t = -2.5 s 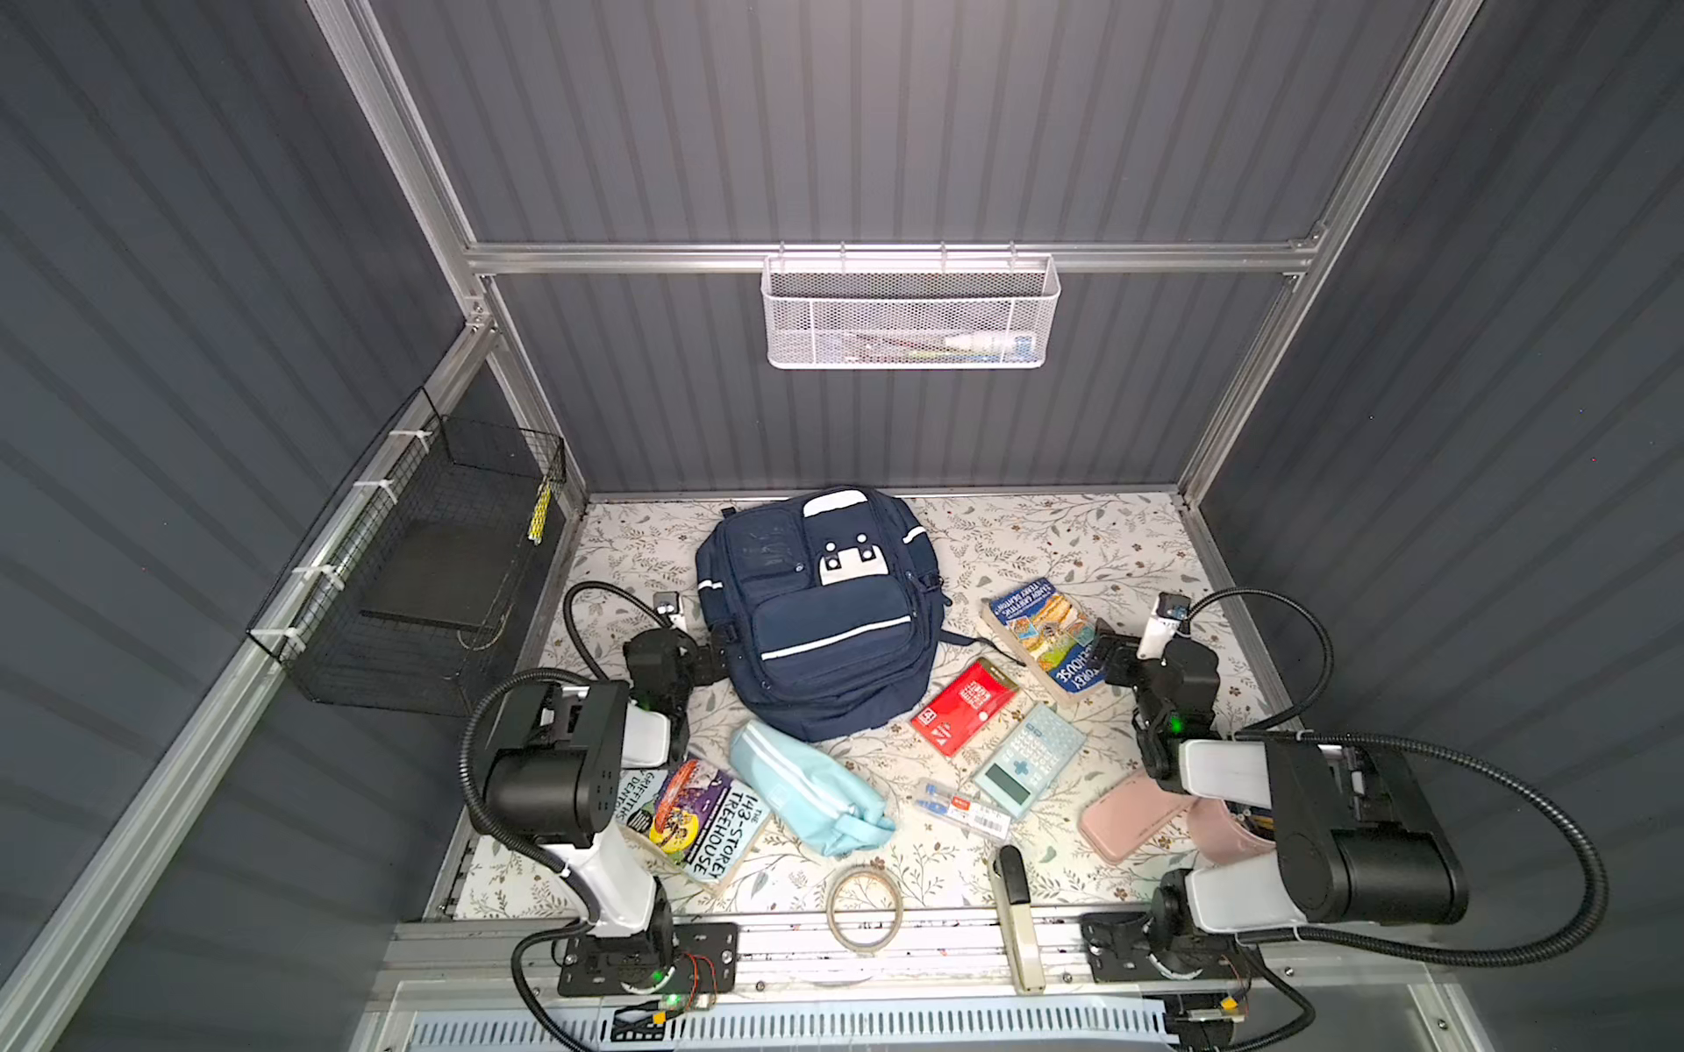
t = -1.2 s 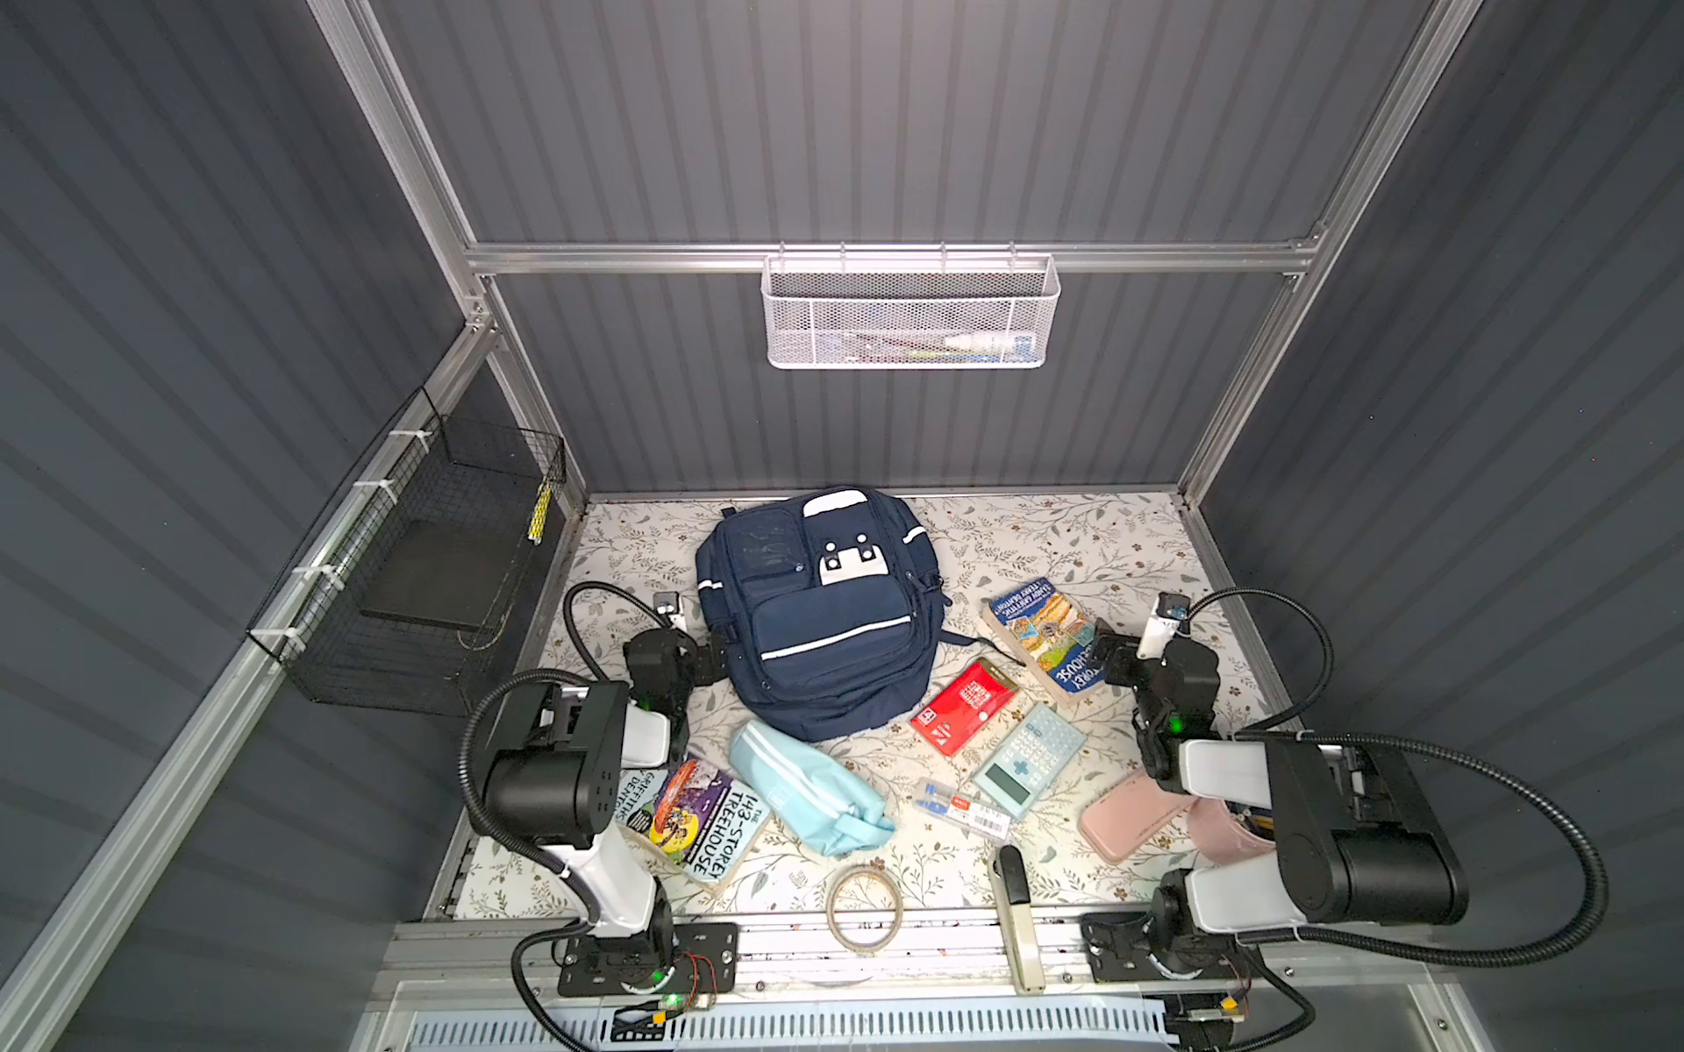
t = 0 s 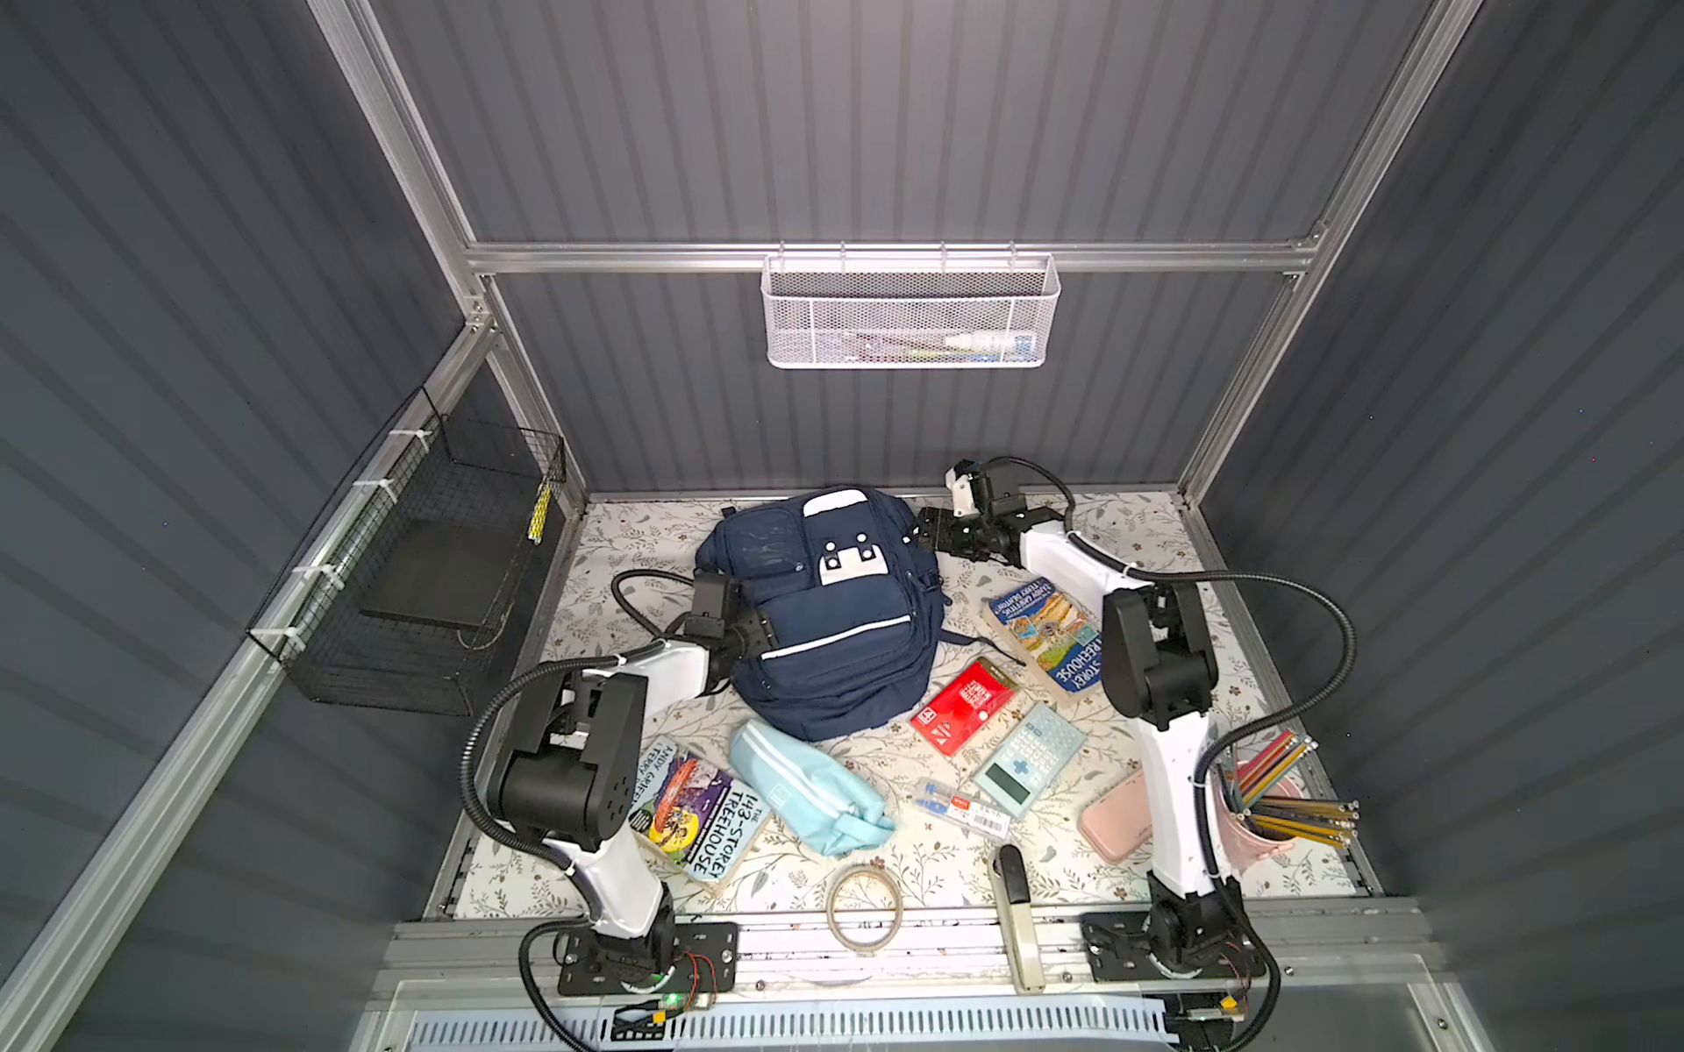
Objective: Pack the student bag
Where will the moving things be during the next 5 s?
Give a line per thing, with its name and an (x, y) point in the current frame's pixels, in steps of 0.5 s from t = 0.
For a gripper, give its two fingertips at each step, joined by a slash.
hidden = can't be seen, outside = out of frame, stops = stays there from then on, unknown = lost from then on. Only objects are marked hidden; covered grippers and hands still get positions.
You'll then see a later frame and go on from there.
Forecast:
navy blue backpack: (824, 610) (829, 613) (863, 610) (862, 611) (860, 613) (856, 597) (870, 592) (871, 591) (868, 589) (853, 582) (842, 580)
robot's left gripper: (731, 641)/(769, 626) (736, 637)/(768, 624) (781, 575)/(811, 566) (804, 593)/(841, 591) (791, 633)/(826, 629) (789, 615)/(819, 611) (813, 581)/(843, 577) (808, 597)/(844, 593) (815, 643)/(848, 637) (863, 656)/(891, 658) (880, 657)/(911, 662)
robot's right gripper: (905, 535)/(944, 542) (920, 567)/(922, 567) (966, 594)/(968, 595) (935, 605)/(963, 620) (970, 547)/(1010, 558) (969, 565)/(970, 566) (970, 591)/(999, 602) (954, 633)/(971, 592) (948, 668)/(948, 640) (930, 618)/(930, 617) (926, 620)/(926, 618)

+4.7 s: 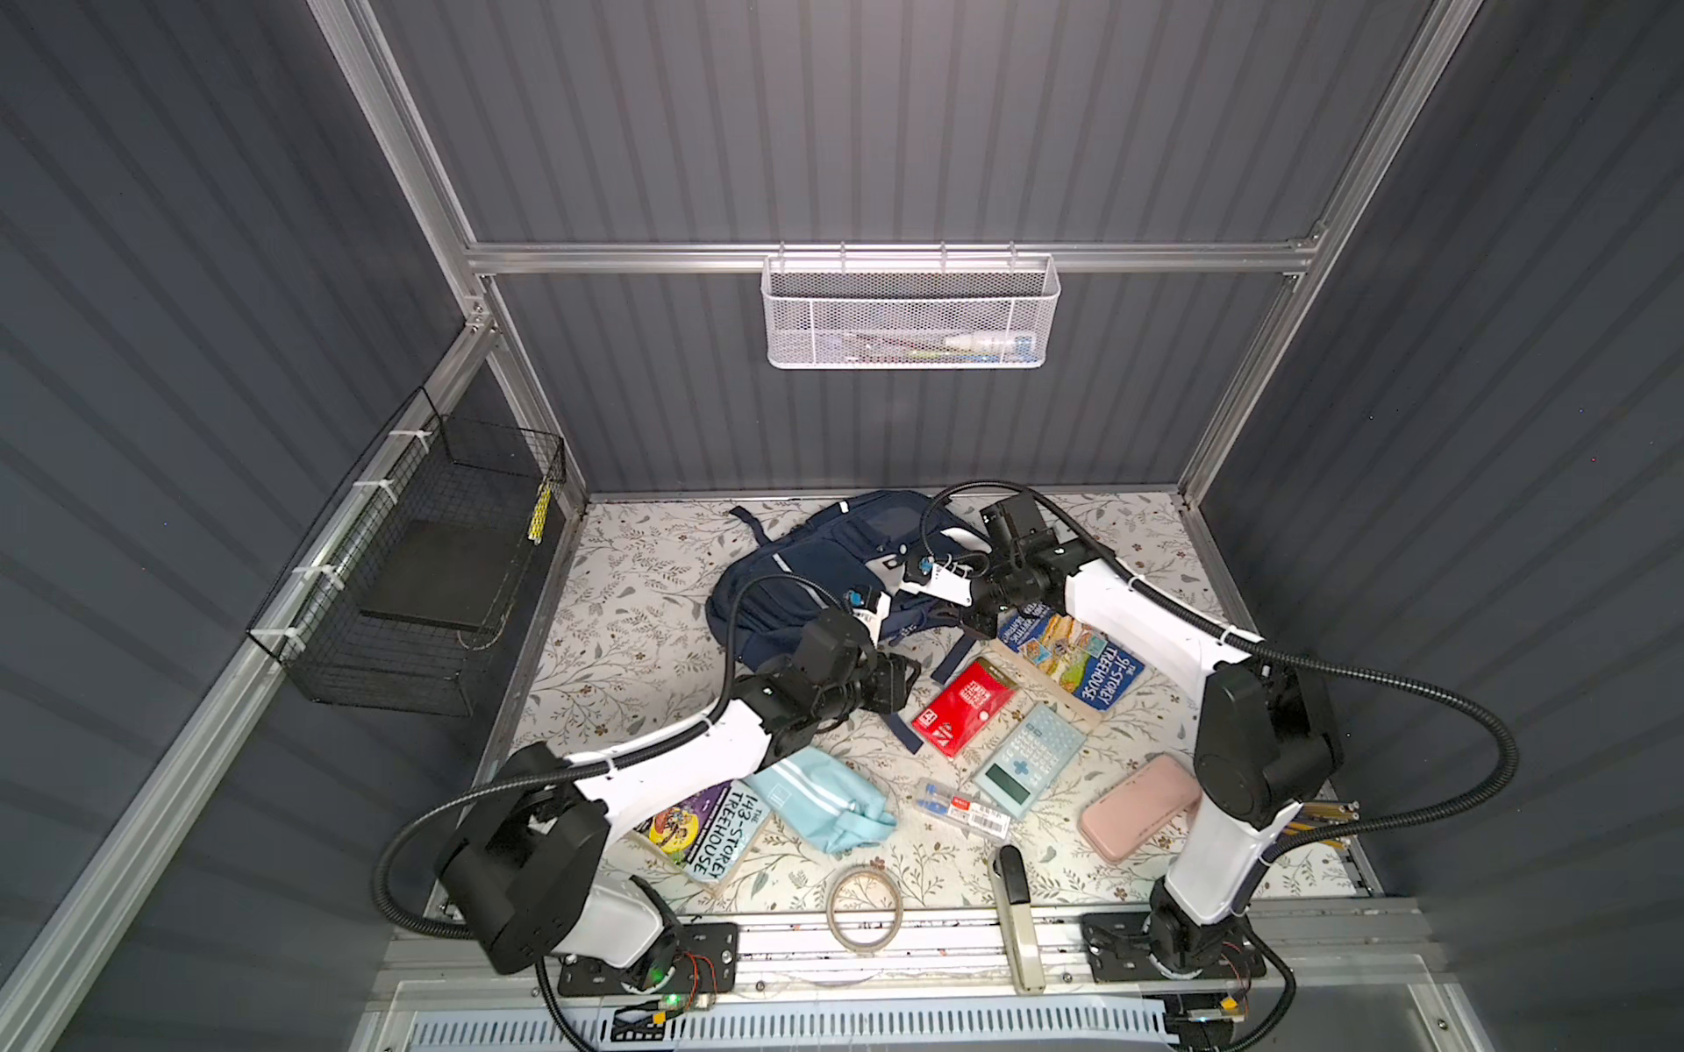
navy blue backpack: (847, 579) (839, 581) (840, 581) (848, 578) (860, 577) (860, 585) (860, 594) (864, 599) (859, 608) stops
robot's left gripper: (888, 662)/(917, 667) (888, 648)/(921, 653) (899, 649)/(899, 649) (858, 653)/(858, 653) (851, 668)/(851, 668) (861, 674)/(862, 674) (781, 648)/(781, 647) (773, 626)/(773, 625) (837, 661)/(837, 661) (741, 665)/(759, 659) (729, 680)/(746, 674)
robot's right gripper: (927, 614)/(927, 613) (925, 620)/(925, 618) (929, 628)/(929, 627) (929, 628)/(929, 627) (935, 645)/(941, 618) (888, 668)/(891, 647) (893, 661)/(893, 659) (923, 652)/(925, 639) (875, 667)/(886, 627) (827, 692)/(842, 653) (790, 701)/(798, 684)

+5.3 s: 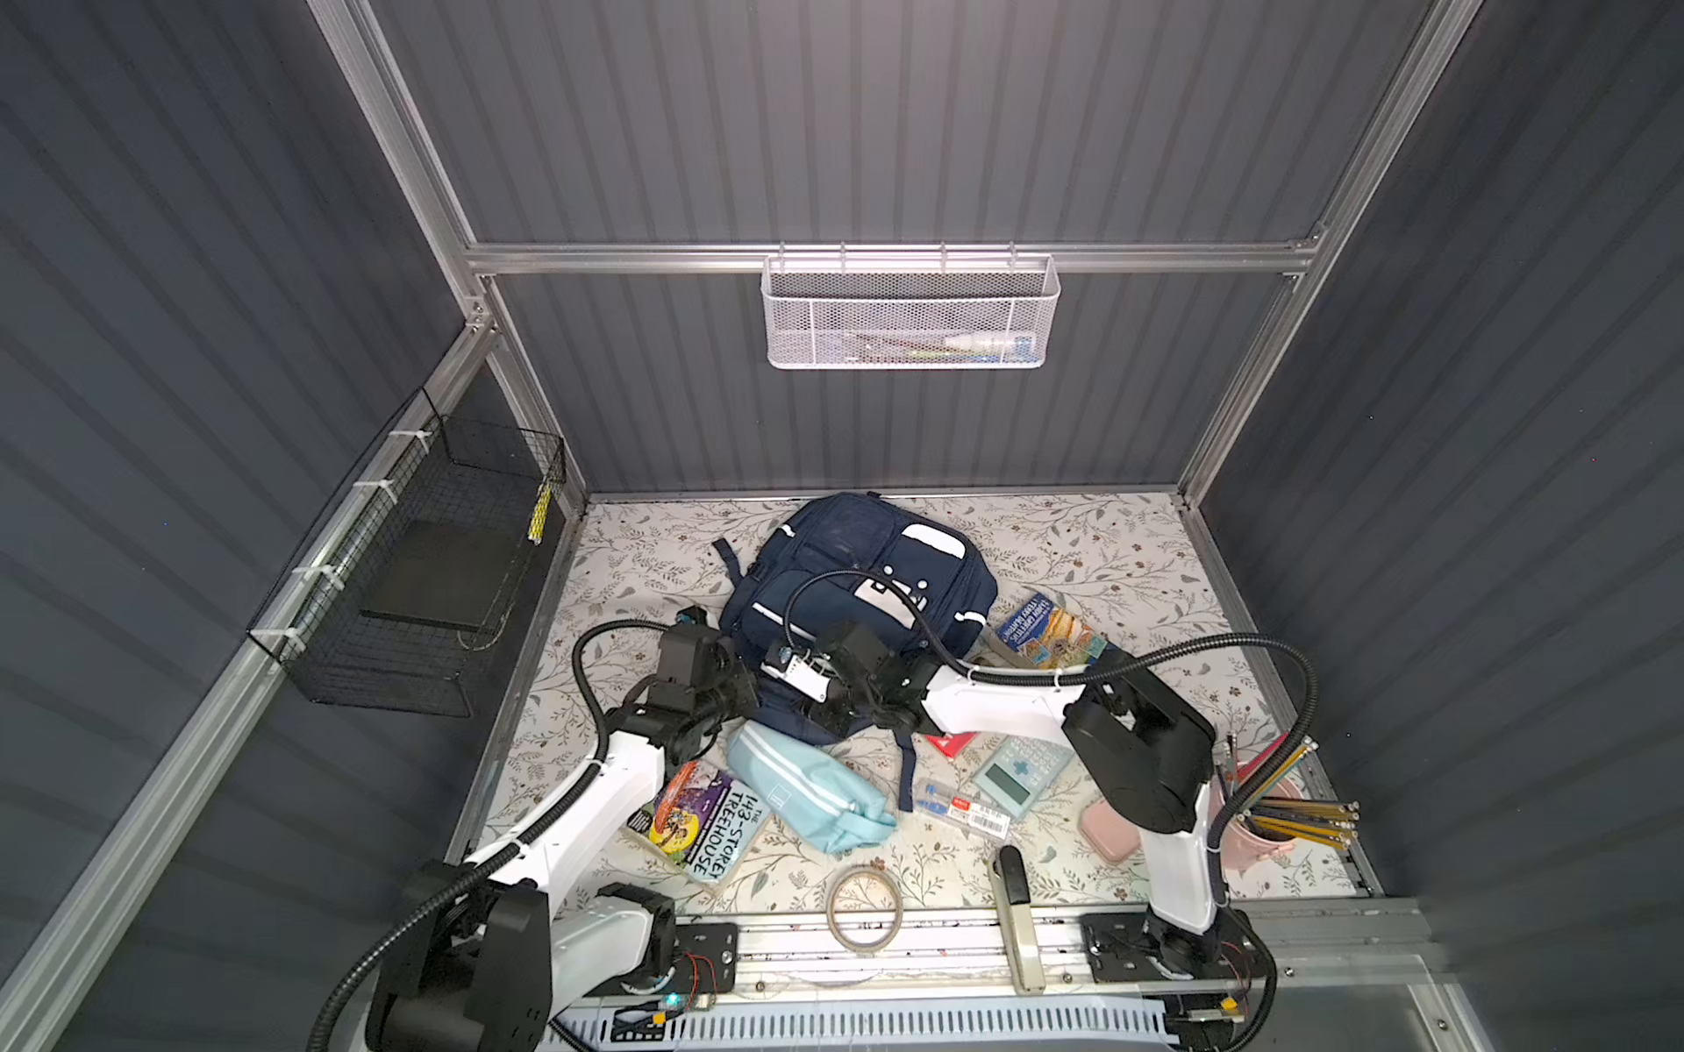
navy blue backpack: (852, 613) (858, 615) (860, 615) (860, 615) (861, 615) (863, 615) (863, 615) (863, 615) (862, 615) (860, 615) (795, 600)
robot's left gripper: (739, 682)/(756, 677) (749, 686)/(767, 680) (775, 678)/(794, 673) (775, 695)/(794, 692) (773, 691)/(778, 690) (769, 684)/(782, 682) (766, 688)/(775, 686) (768, 696)/(781, 694) (762, 690)/(763, 690) (754, 681)/(755, 680) (813, 706)/(814, 705)
robot's right gripper: (792, 709)/(804, 683) (815, 676)/(816, 674) (818, 677)/(819, 674) (816, 670)/(817, 668) (823, 672)/(824, 669) (826, 672)/(827, 670) (825, 673)/(826, 671) (828, 672)/(829, 669) (831, 681)/(832, 679) (848, 658)/(848, 655) (885, 690)/(895, 658)

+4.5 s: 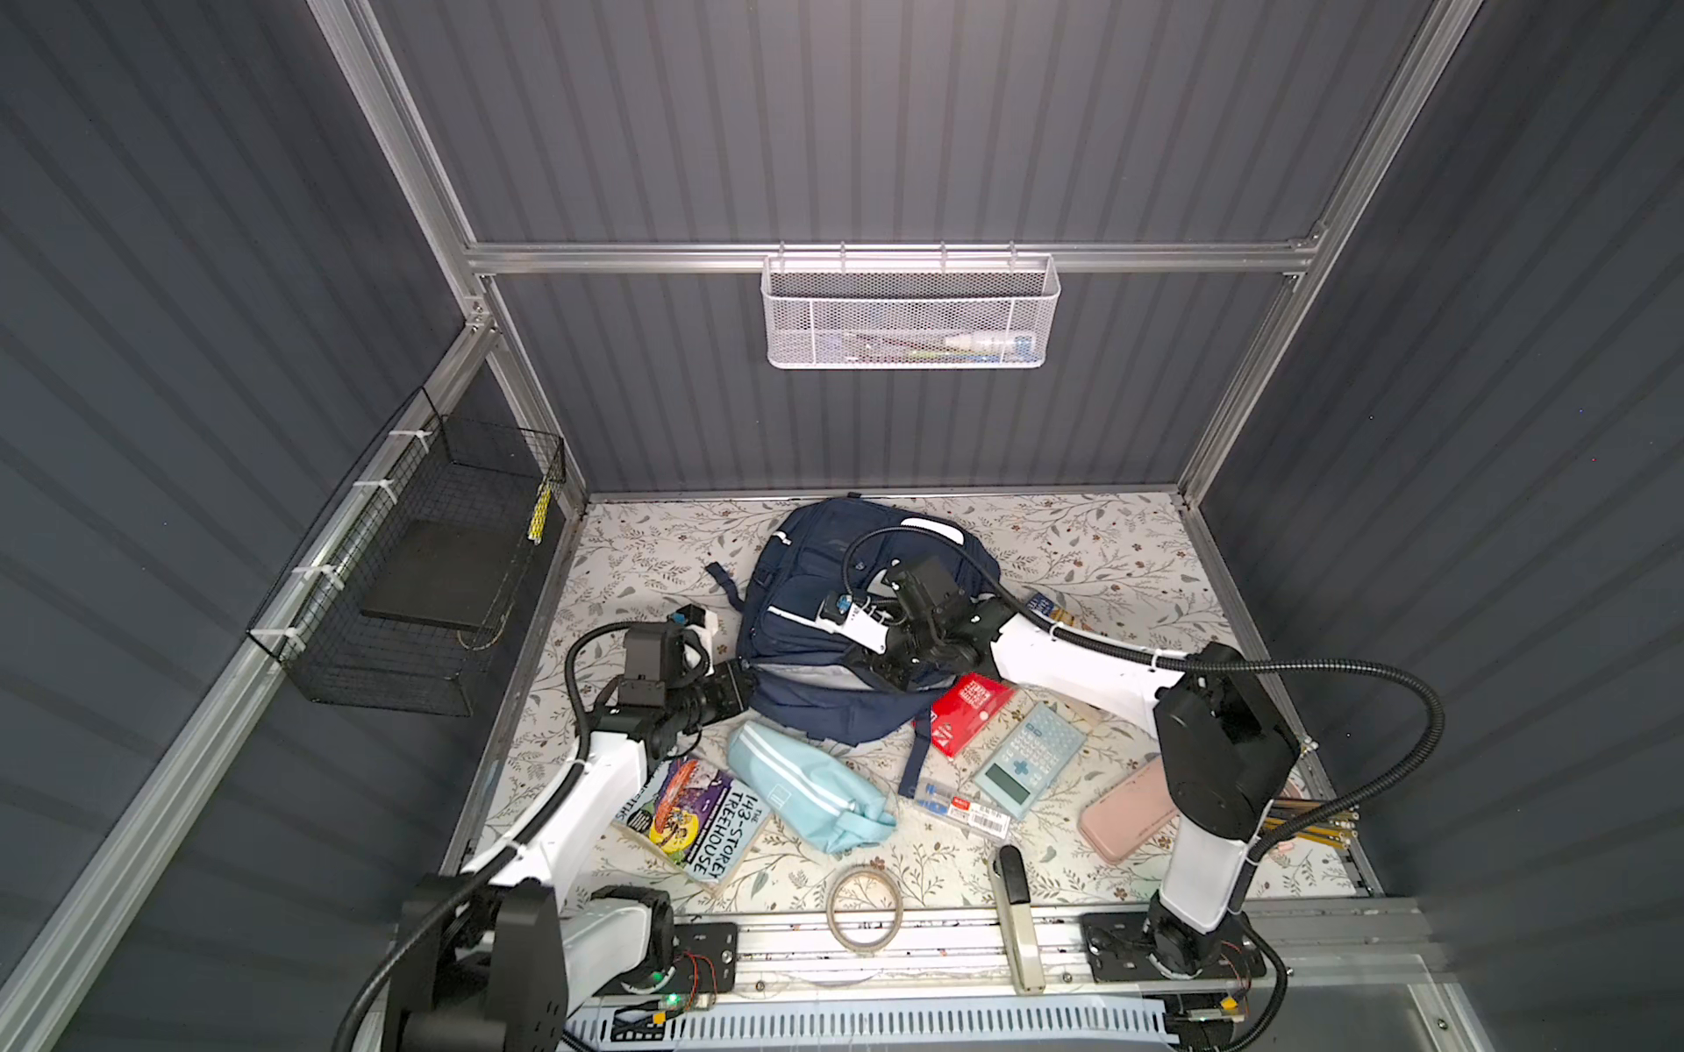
navy blue backpack: (860, 615) (795, 600) (782, 576) (782, 576) (805, 586) (822, 597) (834, 613) (825, 612) stops
robot's left gripper: (754, 681)/(755, 680) (813, 706)/(814, 705) (817, 682)/(817, 682) (805, 680)/(806, 680) (754, 682)/(754, 682) (728, 671)/(730, 670) (755, 629)/(811, 621) (852, 632)/(898, 658) (882, 639)/(882, 639) (851, 583)/(852, 583) (855, 616)/(881, 621)
robot's right gripper: (848, 658)/(848, 655) (885, 690)/(895, 658) (837, 707)/(843, 670) (855, 675)/(855, 674) (901, 665)/(902, 664) (928, 675)/(929, 673) (950, 651)/(993, 618) (988, 651)/(1042, 642) (993, 666)/(1045, 661) (1048, 652)/(1106, 676) (1099, 652)/(1153, 691)

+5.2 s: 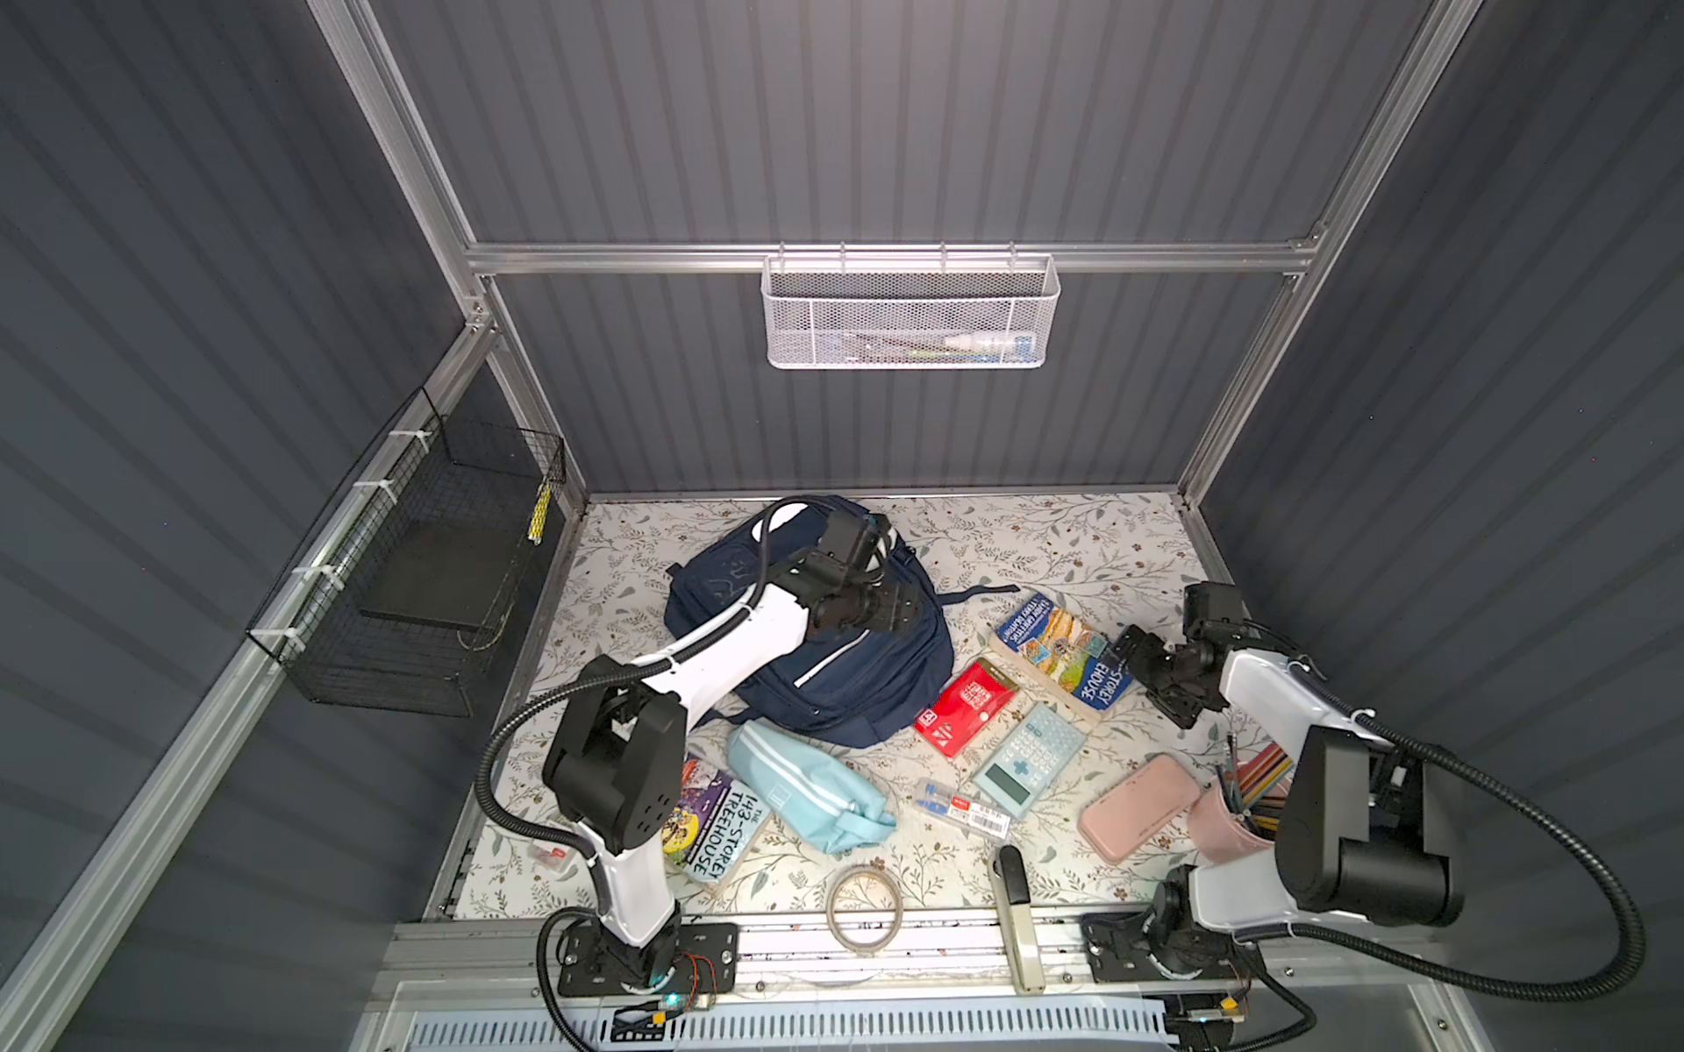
blue and yellow book: (1066, 652) (1066, 652) (1063, 648) (1058, 642) (1057, 642) (1054, 640) (1048, 633) (1046, 626) (1051, 627) (1057, 628) (1043, 626)
robot's left gripper: (871, 601)/(920, 611) (979, 617)/(1016, 624) (1008, 620)/(1033, 626) (999, 616)/(1017, 618) (1008, 616)/(1014, 616) (997, 616)/(1008, 616) (985, 627)/(1029, 628) (1001, 614)/(1022, 612) (1000, 591)/(1007, 589) (1005, 594)/(1012, 593) (988, 593)/(995, 592)
robot's right gripper: (1104, 660)/(1154, 702) (1092, 649)/(1132, 689) (1080, 652)/(1113, 690) (1090, 667)/(1099, 679) (1083, 657)/(1106, 688) (1095, 671)/(1098, 675) (1096, 648)/(1100, 653) (1097, 627)/(1100, 632) (1103, 620)/(1112, 631) (1103, 623)/(1129, 640) (1104, 615)/(1136, 629)

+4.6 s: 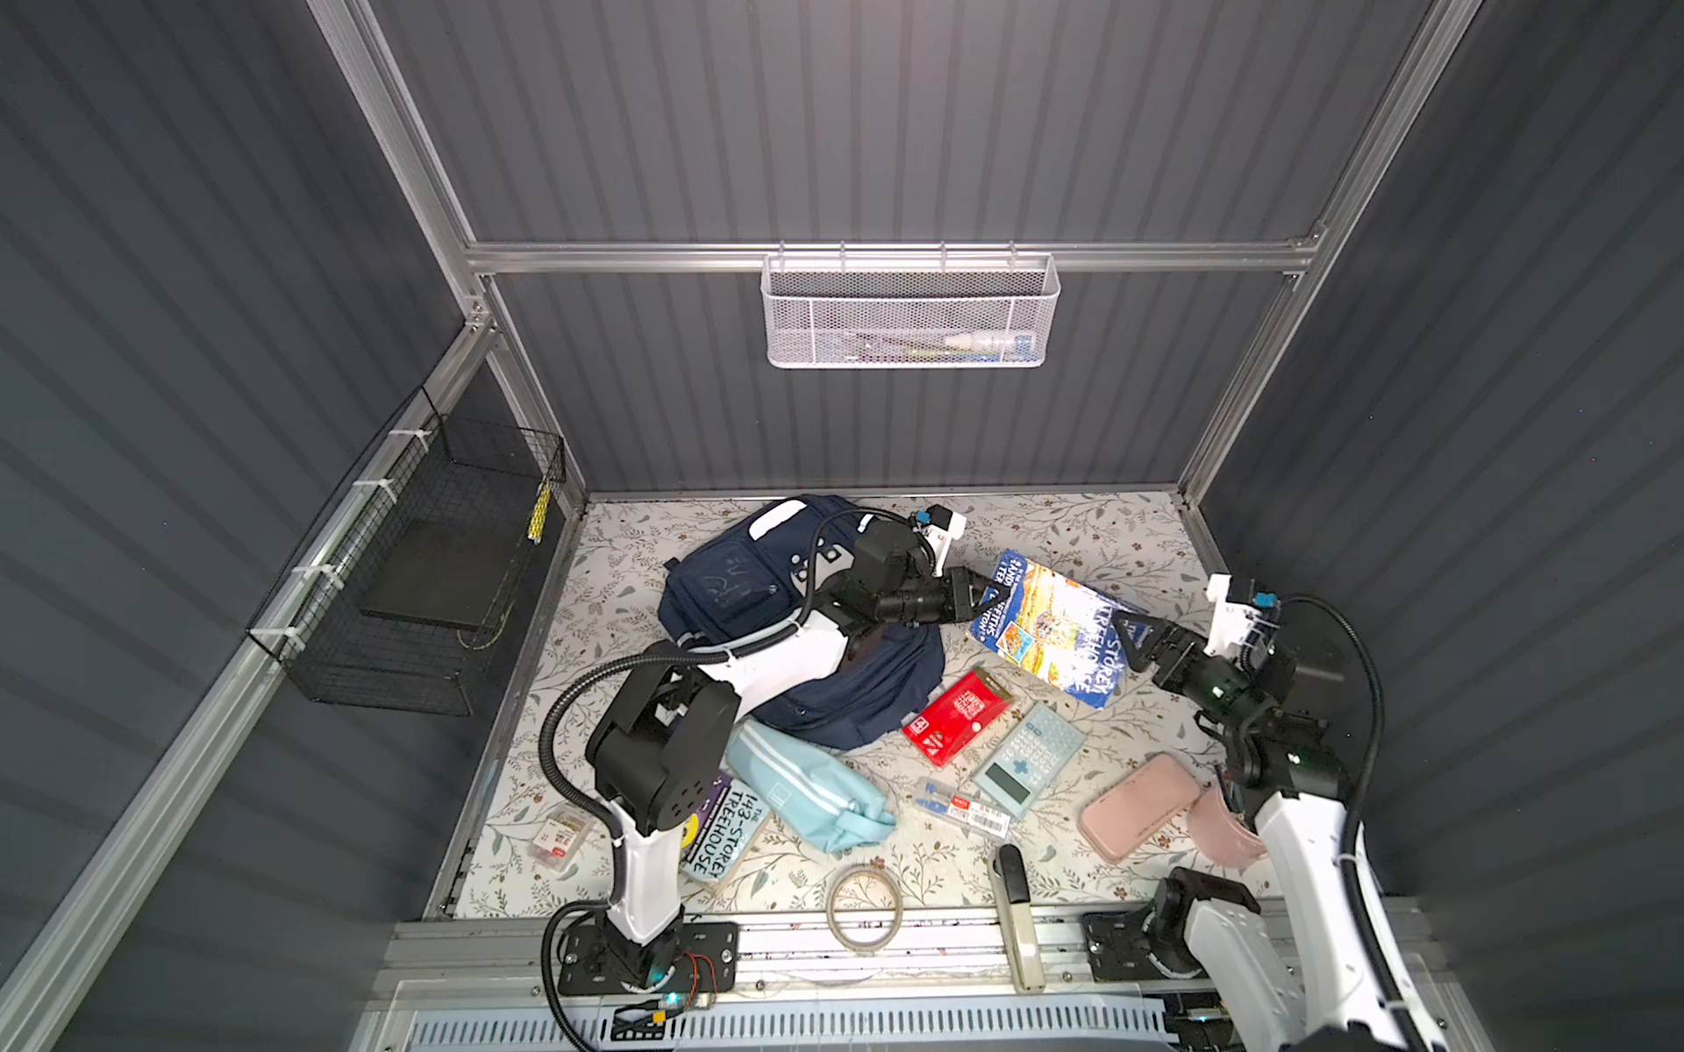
blue and yellow book: (1058, 629) (1039, 626) (1024, 621) (1029, 626) (1012, 644) (995, 663) (1003, 663) (1010, 663) (967, 644) (896, 611) hidden
robot's left gripper: (1003, 595)/(1010, 594) (985, 587)/(991, 586) (970, 586)/(977, 584) (877, 583)/(924, 583) (845, 656)/(888, 682) (869, 640)/(871, 641) (856, 614)/(888, 627) (855, 627)/(879, 642) (859, 573)/(860, 573) (865, 545)/(866, 545) (861, 531)/(862, 531)
robot's right gripper: (1115, 617)/(1151, 631) (1099, 612)/(1126, 624) (1058, 626)/(1062, 627) (1062, 630)/(1066, 633) (1064, 639)/(1067, 644) (1033, 667)/(1036, 671) (1042, 665)/(1046, 672) (1044, 672)/(1048, 679) (1020, 660)/(1023, 667) (914, 599)/(918, 607) (843, 567)/(848, 575)

